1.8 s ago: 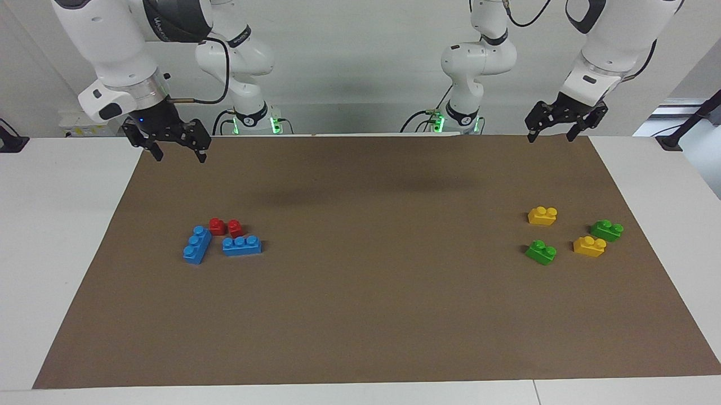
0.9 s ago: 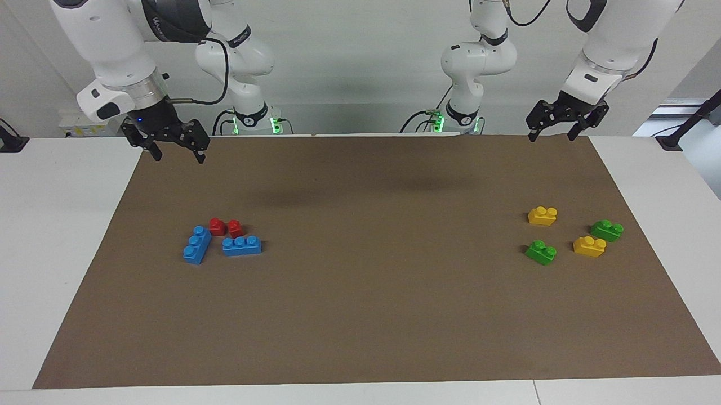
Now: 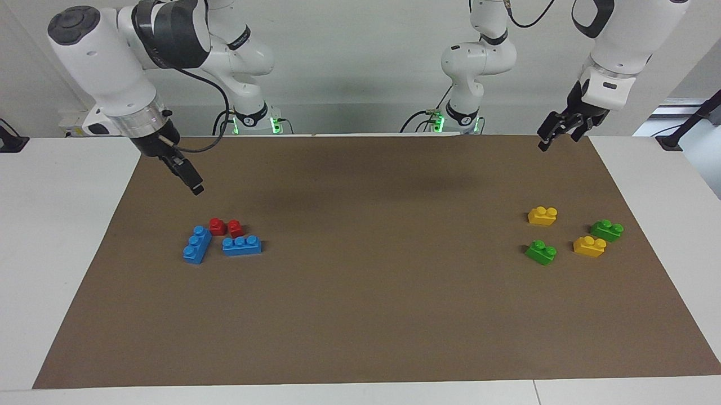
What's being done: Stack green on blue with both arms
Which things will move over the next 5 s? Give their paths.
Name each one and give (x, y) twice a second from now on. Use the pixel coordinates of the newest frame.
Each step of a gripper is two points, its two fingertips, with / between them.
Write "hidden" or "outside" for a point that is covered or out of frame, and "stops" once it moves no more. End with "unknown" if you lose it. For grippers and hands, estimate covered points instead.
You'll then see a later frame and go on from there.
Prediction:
robot's left gripper: (545, 148)/(575, 139) (549, 164)/(567, 148) (550, 187)/(563, 168) (556, 222)/(565, 200) (557, 244)/(565, 221) (551, 259)/(558, 236) (550, 267)/(556, 243) (549, 269)/(555, 245) (549, 271)/(554, 248) (548, 268)/(552, 252) (547, 265)/(550, 257)
robot's right gripper: (178, 171)/(199, 191) (204, 194)/(202, 224) (213, 216)/(210, 247) (218, 222)/(218, 252) (223, 229)/(223, 258) (227, 228)/(228, 256) (226, 227)/(227, 255) (226, 231)/(225, 259) (228, 234)/(226, 261) (231, 239)/(230, 259) (231, 245)/(231, 255)

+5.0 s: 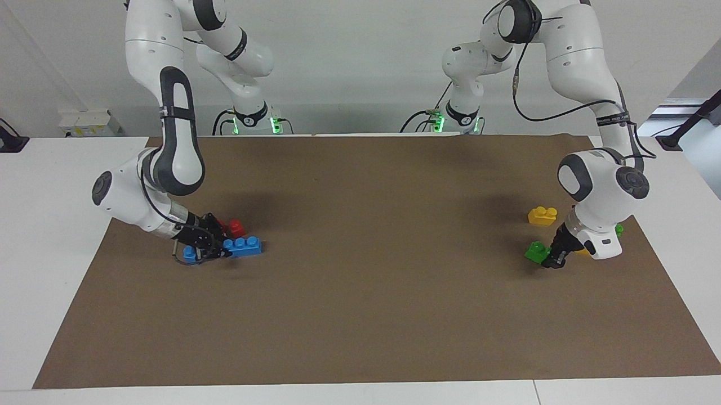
long blue brick: (242, 246) (245, 245) (272, 235) (321, 222) (361, 217) (379, 214) (384, 213) (384, 215) (383, 217) stops
green brick: (539, 253) (541, 243) (534, 223) (510, 199) (472, 189) (432, 188) (405, 187) (397, 190) (395, 195) (393, 202) (389, 206)
robot's left gripper: (547, 266)/(550, 257) (552, 262)/(554, 253) (546, 236)/(549, 227) (523, 209)/(523, 199) (484, 201)/(483, 190) (437, 200)/(435, 190) (418, 197)/(416, 188) (409, 199)/(408, 190) (406, 207)/(405, 198) (404, 213)/(403, 205) (401, 215)/(400, 207)
robot's right gripper: (231, 245)/(231, 255) (232, 245)/(231, 256) (255, 236)/(254, 247) (310, 216)/(310, 227) (349, 214)/(349, 224) (370, 207)/(369, 217) (372, 210)/(372, 219) (374, 212)/(373, 221) stops

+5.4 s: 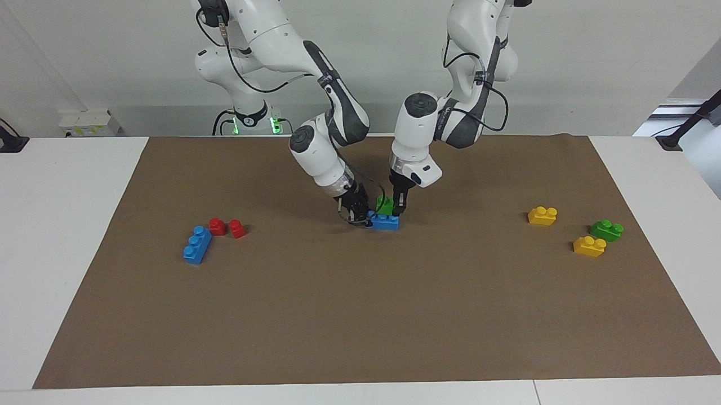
robot's left gripper: (396, 216)/(396, 208) (398, 218)/(398, 210) (397, 223)/(397, 215) (397, 225)/(398, 215) (409, 227)/(410, 204) (436, 222)/(437, 198) (468, 219)/(470, 194) (501, 212)/(505, 187) (524, 202)/(536, 179) (536, 187)/(561, 171) (539, 174)/(573, 168)
robot's right gripper: (372, 217)/(371, 226) (372, 217)/(371, 226) (372, 217)/(371, 226) (372, 217)/(371, 226) (371, 214)/(370, 228) (371, 211)/(369, 231) (369, 213)/(367, 233) (355, 214)/(356, 237) (321, 210)/(331, 232) (237, 203)/(262, 216) (194, 175)/(226, 181)

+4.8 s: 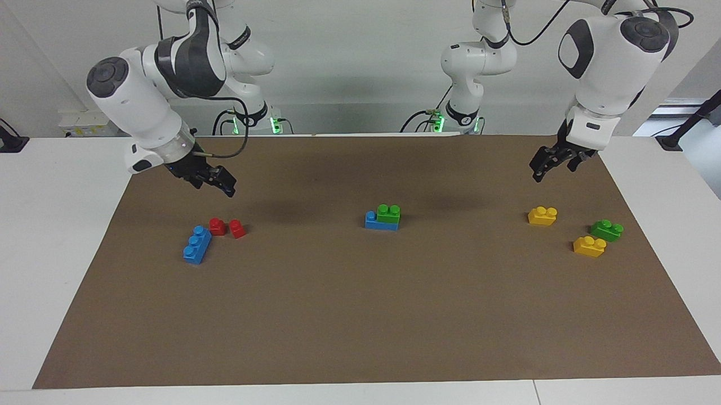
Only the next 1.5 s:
robot's right gripper: (201, 186)/(231, 193) (179, 163)/(214, 166) (169, 150)/(208, 150) (169, 149)/(207, 148)

